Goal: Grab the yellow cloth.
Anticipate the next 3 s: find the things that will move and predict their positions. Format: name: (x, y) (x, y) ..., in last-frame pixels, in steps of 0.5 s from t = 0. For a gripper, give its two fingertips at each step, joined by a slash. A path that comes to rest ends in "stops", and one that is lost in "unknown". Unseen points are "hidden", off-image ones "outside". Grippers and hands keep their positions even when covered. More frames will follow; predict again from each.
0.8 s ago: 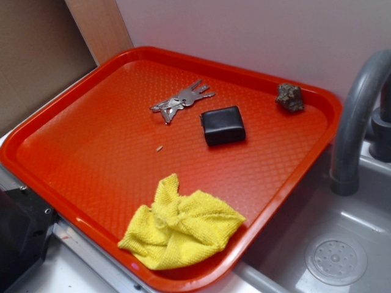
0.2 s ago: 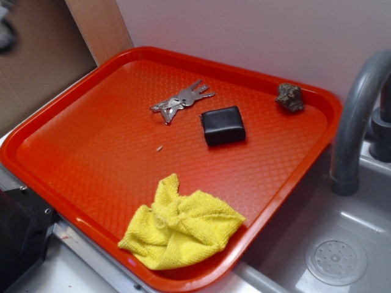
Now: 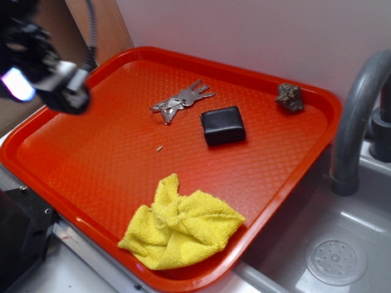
yellow cloth: (179, 227) (179, 227) (179, 227) (179, 228) (179, 228) (156, 212) (61, 109)
robot's right gripper: (38, 98)/(80, 108) (104, 173)/(147, 191) (106, 172)/(149, 191) (132, 195)/(172, 214) (157, 222)/(176, 232) (149, 210)/(159, 217) (40, 84)/(49, 90)

